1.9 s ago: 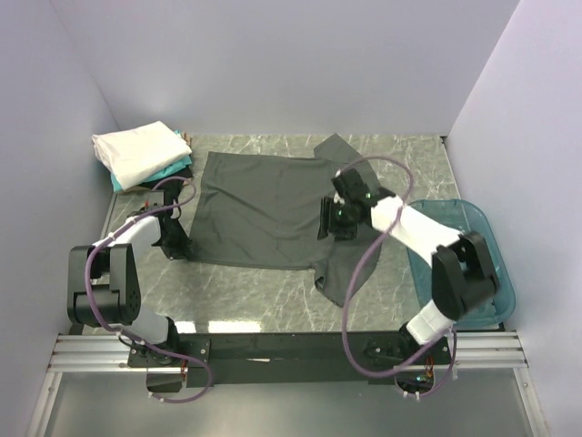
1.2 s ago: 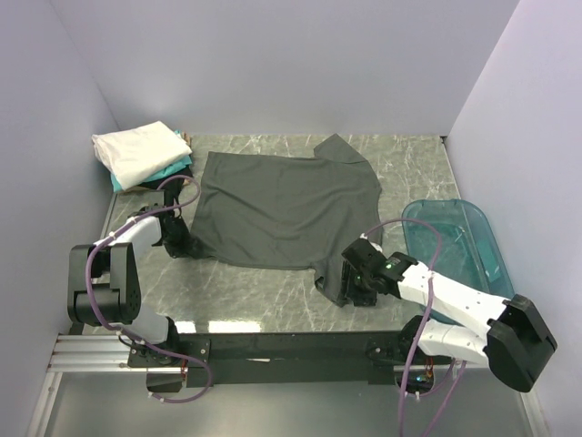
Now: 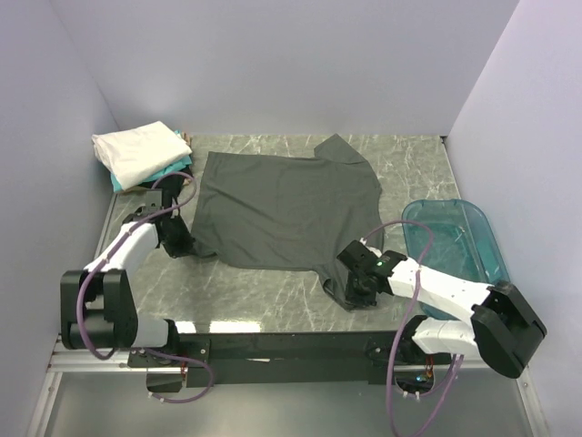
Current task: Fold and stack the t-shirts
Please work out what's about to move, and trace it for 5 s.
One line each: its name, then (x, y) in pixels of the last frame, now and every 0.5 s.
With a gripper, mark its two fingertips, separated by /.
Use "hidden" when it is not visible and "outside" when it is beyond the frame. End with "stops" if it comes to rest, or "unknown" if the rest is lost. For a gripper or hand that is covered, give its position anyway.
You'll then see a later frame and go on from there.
robot's left gripper: (195, 252)/(195, 252) (193, 259)/(193, 259) (190, 266)/(190, 266) (195, 242)/(195, 242) (193, 225)/(193, 225) (194, 220)/(194, 220) (196, 218)/(196, 218) (181, 218)/(200, 205) (202, 219)/(222, 206) (212, 232)/(231, 219) (208, 242)/(227, 229)
robot's right gripper: (349, 306)/(349, 306) (363, 313)/(363, 313) (359, 293)/(359, 293) (356, 257)/(356, 257) (354, 224)/(354, 224) (357, 208)/(357, 208) (356, 208)/(356, 208) (341, 194)/(361, 196) (342, 227)/(361, 230) (338, 232)/(356, 235) (344, 254)/(361, 259)

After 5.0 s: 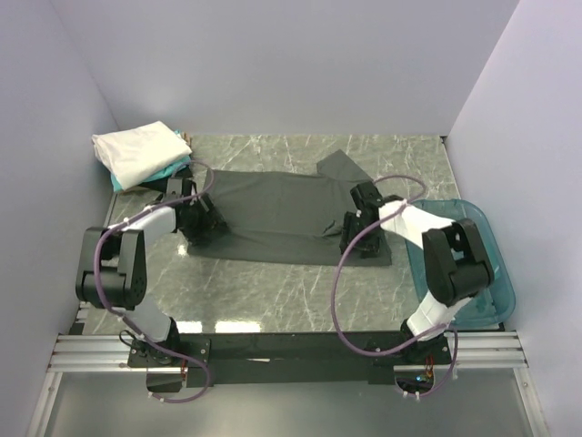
dark grey t-shirt: (292, 216) (290, 229) (289, 236) (289, 236) (289, 236) (289, 236) (289, 236) (289, 236) (289, 236) (289, 236) (289, 240)
robot's left gripper: (209, 240)/(227, 227) (199, 266)/(220, 251) (202, 248)/(223, 234) (203, 251)/(225, 237) (203, 251)/(224, 238) (202, 253)/(224, 240) (202, 256)/(224, 243) (201, 245)/(223, 232) (208, 238)/(229, 225) (210, 246)/(231, 233) (208, 251)/(229, 239)
robot's right gripper: (343, 252)/(361, 256) (346, 266)/(364, 271) (328, 231)/(345, 234) (322, 238)/(338, 242) (318, 245)/(334, 248) (305, 242)/(320, 244) (300, 238)/(315, 240) (295, 208)/(311, 209) (323, 232)/(340, 235) (330, 245)/(346, 250) (330, 249)/(346, 254)

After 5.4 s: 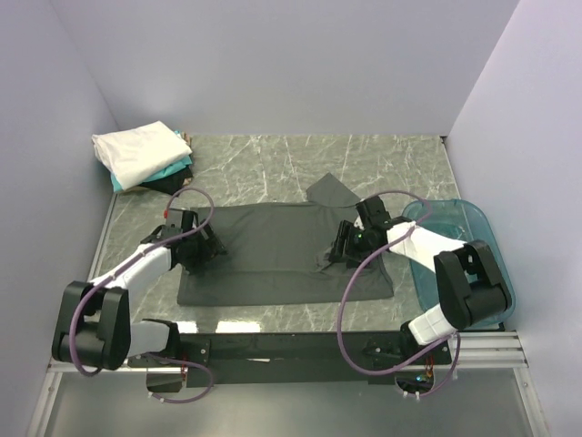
robot's left gripper: (206, 266)/(227, 252) (202, 257)/(224, 241) (206, 222)/(228, 207) (206, 222)/(227, 208) (204, 230)/(226, 216) (202, 229)/(224, 215) (201, 232)/(223, 218) (187, 217)/(205, 205) (192, 216)/(201, 210) (191, 216)/(198, 212) (192, 215)/(196, 213)
robot's right gripper: (330, 260)/(346, 265) (338, 245)/(356, 249) (336, 188)/(353, 190) (333, 176)/(349, 177) (326, 180)/(341, 181) (322, 178)/(337, 179) (324, 180)/(336, 181) (331, 183)/(331, 183) stops

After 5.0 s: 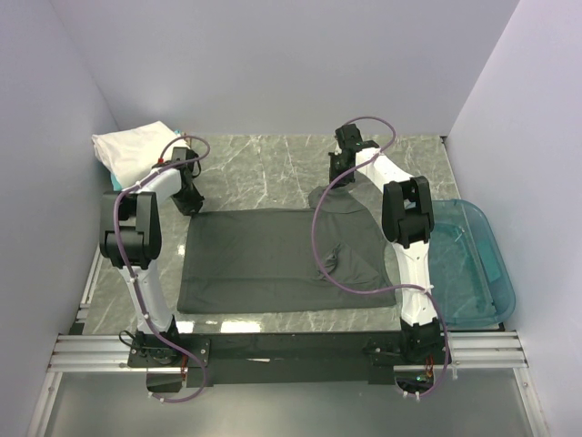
dark grey t-shirt: (288, 257) (288, 257) (291, 245) (294, 235) (293, 240) (292, 245) (291, 249) stops
robot's left gripper: (192, 215)/(196, 213) (195, 212)/(195, 212) (203, 202)/(203, 202) (207, 191)/(207, 191) (203, 202)/(203, 202) (199, 215)/(199, 215) (197, 222)/(197, 222) (193, 231)/(196, 230) (177, 233)/(196, 222) (187, 232)/(205, 222) (188, 235)/(206, 225)
robot's right gripper: (332, 187)/(332, 187) (333, 186)/(333, 186) (340, 161)/(340, 161) (344, 168)/(344, 168) (353, 182)/(353, 182) (356, 207)/(356, 207) (363, 218)/(363, 218) (360, 234)/(360, 234) (355, 258)/(364, 260) (328, 236)/(337, 237) (316, 242)/(324, 244)

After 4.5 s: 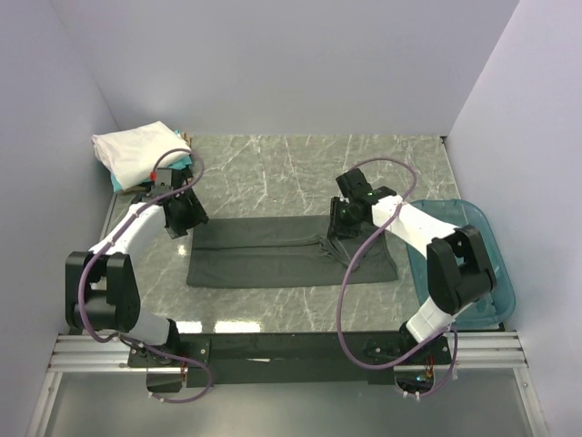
robot's left gripper: (187, 232)/(205, 222) (188, 235)/(206, 225) (188, 240)/(207, 231) (190, 247)/(208, 238) (190, 247)/(208, 237) (190, 251)/(208, 242) (189, 254)/(208, 244) (189, 253)/(207, 244) (192, 233)/(211, 224) (210, 233)/(228, 225) (212, 236)/(229, 229)
robot's right gripper: (328, 236)/(337, 237) (316, 242)/(324, 244) (302, 252)/(310, 252) (308, 238)/(317, 239) (324, 227)/(332, 228) (326, 239)/(334, 241) (317, 247)/(324, 248) (310, 246)/(318, 248) (319, 235)/(327, 236) (343, 244)/(351, 247) (347, 246)/(355, 249)

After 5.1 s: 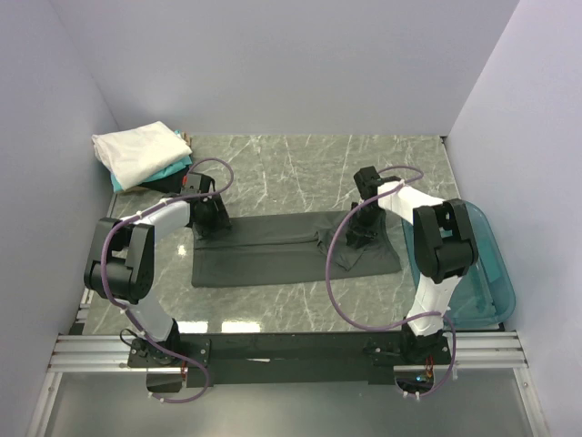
dark grey t-shirt: (294, 248) (297, 237) (298, 235) (299, 233) (299, 233) (301, 235) (306, 239) stops
robot's left gripper: (212, 236)/(229, 229) (215, 242)/(232, 234) (211, 257)/(230, 248) (223, 255)/(241, 247) (223, 260)/(241, 253) (232, 270)/(250, 263) (252, 293)/(271, 286) (274, 310)/(294, 306) (262, 300)/(283, 294) stops
robot's right gripper: (349, 243)/(357, 246) (354, 215)/(362, 216) (350, 198)/(358, 199) (353, 191)/(362, 193) (347, 219)/(356, 221) (346, 217)/(355, 219) (343, 204)/(351, 206) (335, 196)/(343, 199) (337, 189)/(346, 192) (328, 230)/(338, 232) (321, 233)/(331, 235)

